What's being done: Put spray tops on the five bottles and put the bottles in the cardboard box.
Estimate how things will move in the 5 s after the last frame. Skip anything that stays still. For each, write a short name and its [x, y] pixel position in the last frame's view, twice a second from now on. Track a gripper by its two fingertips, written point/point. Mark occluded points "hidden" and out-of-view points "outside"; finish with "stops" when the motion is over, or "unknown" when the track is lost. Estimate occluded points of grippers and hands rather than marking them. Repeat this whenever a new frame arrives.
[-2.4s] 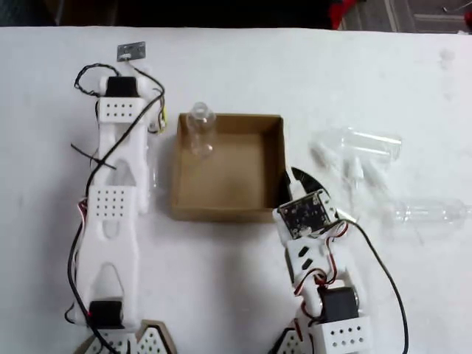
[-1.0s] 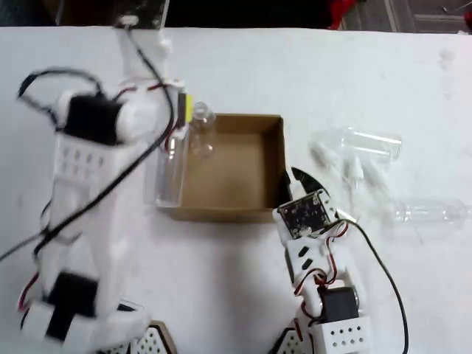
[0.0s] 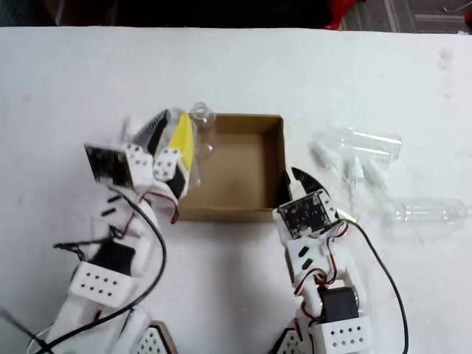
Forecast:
clear plastic bottle: [181, 150] [189, 156] [196, 165] [199, 171] [200, 174] [199, 175] stops
left gripper: [167, 110]/[185, 112] [180, 120]/[198, 122] [193, 132]/[209, 135] [199, 140]/[215, 144] [199, 143]/[215, 147] [195, 146]/[212, 150] [192, 148]/[208, 152] stops

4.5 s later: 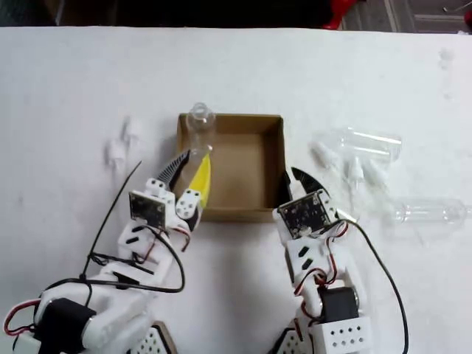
left gripper: [190, 150]/[209, 153] [190, 147]/[208, 152] [190, 145]/[207, 150] [188, 146]/[214, 153] [185, 144]/[215, 151] [182, 135]/[215, 142] [147, 130]/[175, 134] [93, 130]/[118, 132] [63, 118]/[91, 116] [95, 103]/[120, 99] [131, 121]/[155, 120]

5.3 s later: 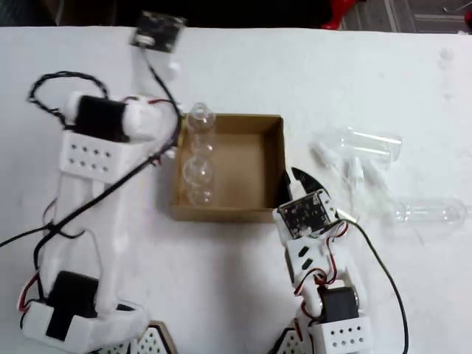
left gripper: [157, 121]/[180, 124] [126, 134]/[149, 134] [128, 138]/[149, 138] [97, 136]/[116, 130] [97, 128]/[114, 123] [129, 132]/[137, 133] [138, 133]/[144, 135] [139, 135]/[154, 136] [126, 136]/[162, 137] [123, 137]/[158, 136] [123, 131]/[156, 129]
right gripper: [285, 170]/[291, 167] [285, 170]/[291, 167] [285, 168]/[291, 165] [285, 164]/[292, 162] [285, 164]/[292, 162] [289, 164]/[295, 162] [294, 163]/[299, 161] [294, 162]/[299, 160] [298, 162]/[306, 159] [309, 161]/[328, 157] [313, 161]/[334, 158]

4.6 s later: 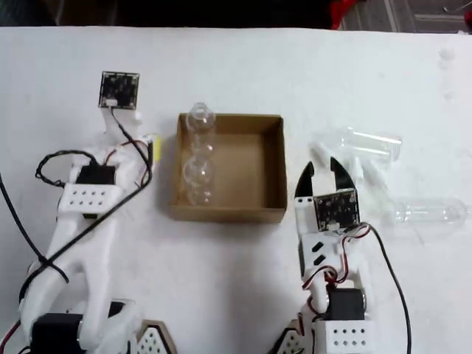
clear plastic bottle: [365, 144] [365, 144] [365, 144] [365, 144] [365, 144] [365, 144] [365, 144] [365, 144] [368, 144] [371, 144] [376, 122]
left gripper: [123, 137]/[157, 136] [122, 130]/[156, 127] stops
right gripper: [310, 161]/[331, 156] [314, 161]/[335, 158] [318, 155]/[341, 151] [322, 150]/[347, 145] [328, 147]/[350, 138] [334, 145]/[353, 131] [340, 145]/[355, 125] [344, 150]/[355, 124] [348, 150]/[358, 128] [351, 147]/[360, 128] [352, 118]/[364, 100]

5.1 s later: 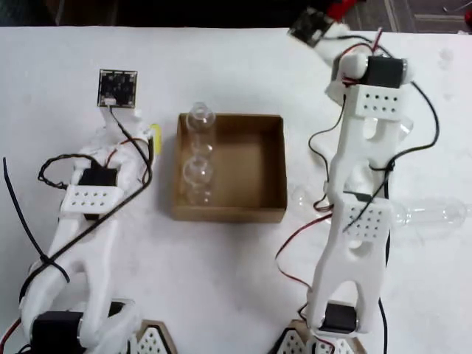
clear plastic bottle: [377, 116] hidden hidden hidden [331, 169] [318, 162] [301, 141] [278, 131] [265, 127] [258, 126] [258, 127]
right gripper: [352, 111]/[364, 94] [356, 79]/[374, 64] [341, 86]/[361, 74] [322, 102]/[343, 95] [306, 110]/[327, 105] [296, 104]/[315, 100] [281, 93]/[299, 88] [259, 95]/[276, 90] [248, 101]/[264, 95] [241, 100]/[257, 94] [242, 101]/[257, 96]

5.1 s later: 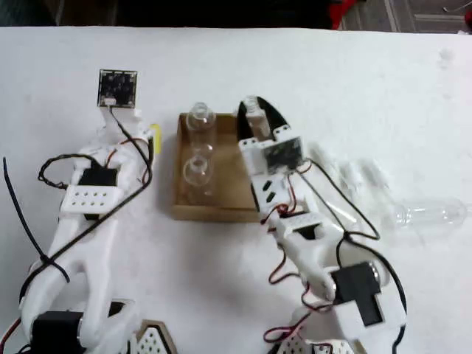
clear plastic bottle: [258, 127] [270, 124] [270, 124] [268, 127] stops
right gripper: [242, 101]/[257, 97] [263, 94]/[277, 93] [263, 92]/[277, 91] [263, 91]/[282, 88] [263, 90]/[287, 85] [264, 102]/[291, 95] [347, 158]/[373, 161] [358, 190]/[384, 194] [363, 190]/[388, 196] [362, 190]/[386, 195] [357, 191]/[380, 195]

